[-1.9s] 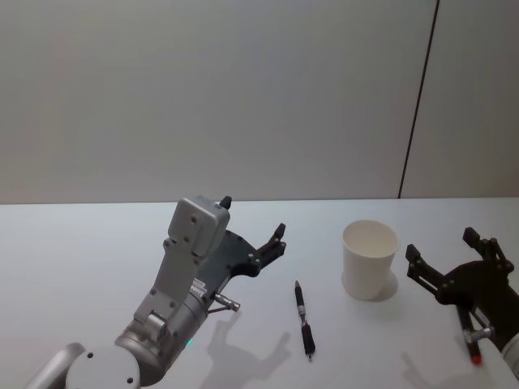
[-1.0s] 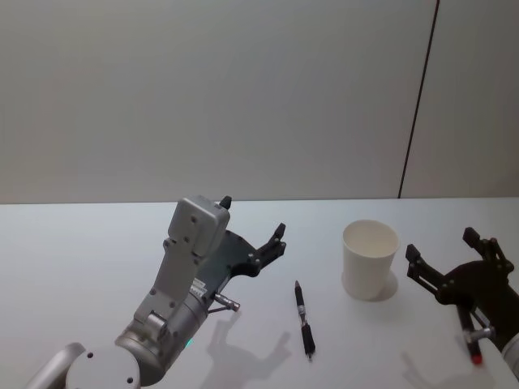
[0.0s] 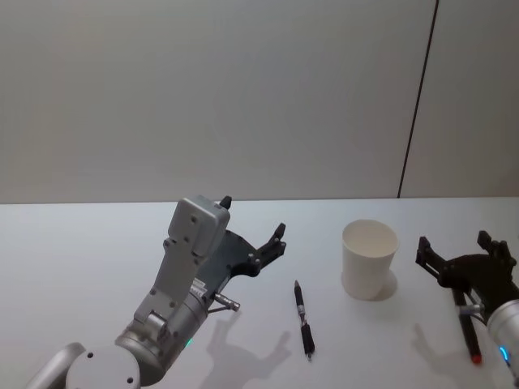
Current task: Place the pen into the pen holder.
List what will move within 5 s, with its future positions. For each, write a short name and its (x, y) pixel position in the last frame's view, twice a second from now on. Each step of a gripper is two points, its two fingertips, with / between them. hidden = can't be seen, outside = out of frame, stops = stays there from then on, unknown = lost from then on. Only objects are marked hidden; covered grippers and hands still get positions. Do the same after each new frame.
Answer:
black marker with red ends: (465, 320) (465, 320) (465, 320) (465, 320) (465, 320) (465, 320) (457, 319) (444, 294) (436, 257) (424, 210) (405, 184)
right gripper: (423, 238)/(482, 233) (427, 249)/(484, 247) (432, 262)/(488, 262) (437, 278)/(491, 280) (439, 293)/(486, 296) (448, 301)/(474, 303) (448, 301)/(461, 300) (435, 276)/(448, 275) (427, 237)/(440, 235) (414, 191)/(428, 188) (395, 166)/(409, 162)

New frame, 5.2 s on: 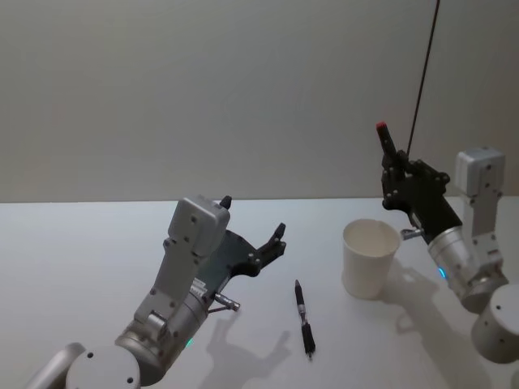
black marker with red ends: (397, 173) (378, 182) (362, 188) (371, 220) hidden hidden hidden (373, 241) stops
right gripper: (388, 156)/(401, 152) (367, 164)/(381, 160) (352, 171)/(365, 166) (346, 176)/(367, 167) (341, 181)/(377, 166) (344, 177)/(389, 161) (354, 167)/(401, 155) (364, 156)/(413, 148) (392, 169)/(444, 166) (422, 198)/(477, 199) (436, 214)/(491, 216)

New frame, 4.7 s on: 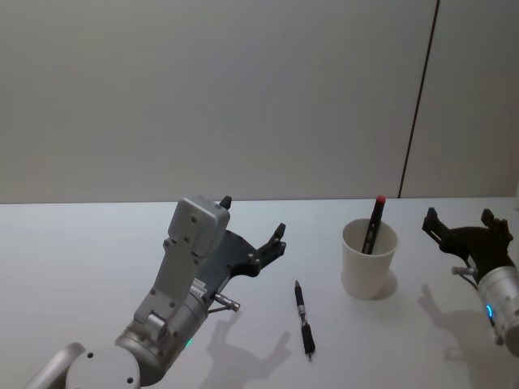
left gripper: (228, 198)/(282, 225) (227, 200)/(281, 227) (223, 219)/(276, 241) (222, 229)/(274, 250) (234, 232)/(285, 250) (249, 246)/(299, 259) (265, 260)/(315, 269) (277, 275)/(326, 282) (283, 288)/(331, 296) (288, 292)/(336, 302) (287, 295)/(335, 305)
right gripper: (431, 209)/(487, 211) (439, 218)/(495, 220) (441, 221)/(497, 223) stops

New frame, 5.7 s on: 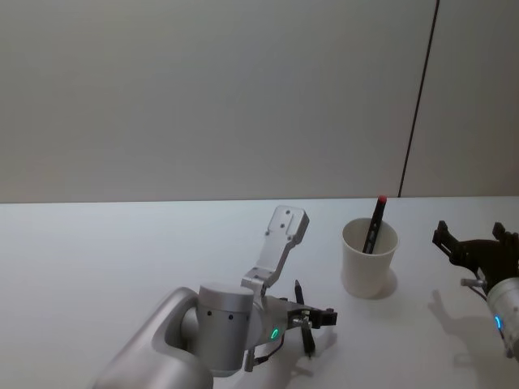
black ballpoint pen: (303, 320) (301, 320) (298, 319) (292, 313) (282, 292) (275, 253) (280, 221) (286, 196) (293, 182) (302, 178) (310, 174)
left gripper: (284, 300)/(331, 310) (290, 305)/(317, 312) (294, 308)/(307, 312) (292, 303)/(301, 306) (283, 283)/(292, 286) (275, 247)/(284, 251) (277, 217)/(285, 222) (280, 195)/(289, 202) (284, 182)/(294, 190) (292, 177)/(302, 188) (299, 173)/(310, 186)
right gripper: (442, 222)/(498, 224) (442, 222)/(498, 224) (442, 222)/(498, 224) (442, 222)/(498, 224) (442, 222)/(498, 224) (442, 222)/(498, 224) (442, 222)/(498, 224) (442, 222)/(498, 224) (437, 219)/(493, 220) (425, 213)/(479, 210) (413, 206)/(465, 200)

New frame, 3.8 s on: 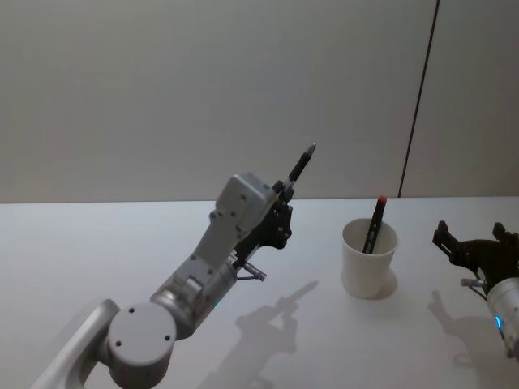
black ballpoint pen: (289, 183) (298, 179) (307, 176) (315, 172) stops
left gripper: (281, 183)/(291, 191) (288, 179)/(299, 189) (296, 175)/(307, 187) (304, 171)/(315, 185) stops
right gripper: (442, 222)/(498, 224) (430, 216)/(484, 214) (418, 209)/(471, 204) (406, 203)/(457, 194) (398, 204)/(441, 187) (386, 204)/(420, 177) (365, 194)/(400, 164) (340, 180)/(382, 150) (316, 166)/(365, 135) (307, 156)/(349, 131) (308, 149)/(335, 133)

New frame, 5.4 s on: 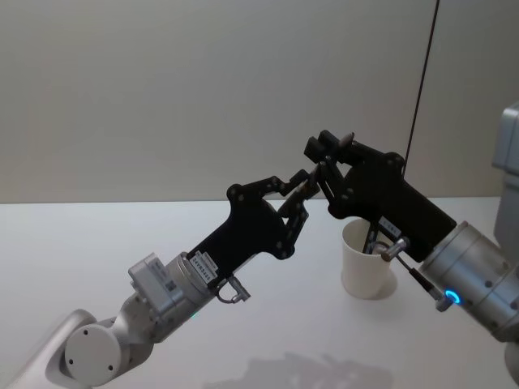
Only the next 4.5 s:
black ballpoint pen: (315, 174) (317, 174) (318, 173) (321, 171) (326, 167) (354, 158) (382, 150) (386, 179) (391, 209) (393, 226)
left gripper: (305, 173)/(315, 187) (301, 165)/(322, 194) (297, 157)/(328, 200) (291, 151)/(335, 206) stops
right gripper: (310, 143)/(324, 135) (310, 143)/(324, 134) (310, 142)/(324, 133) (313, 139)/(327, 131) (319, 135)/(333, 127) (348, 127)/(362, 121) (377, 118)/(392, 114) (378, 137)/(398, 133) (380, 156)/(404, 152) (380, 168)/(408, 163)

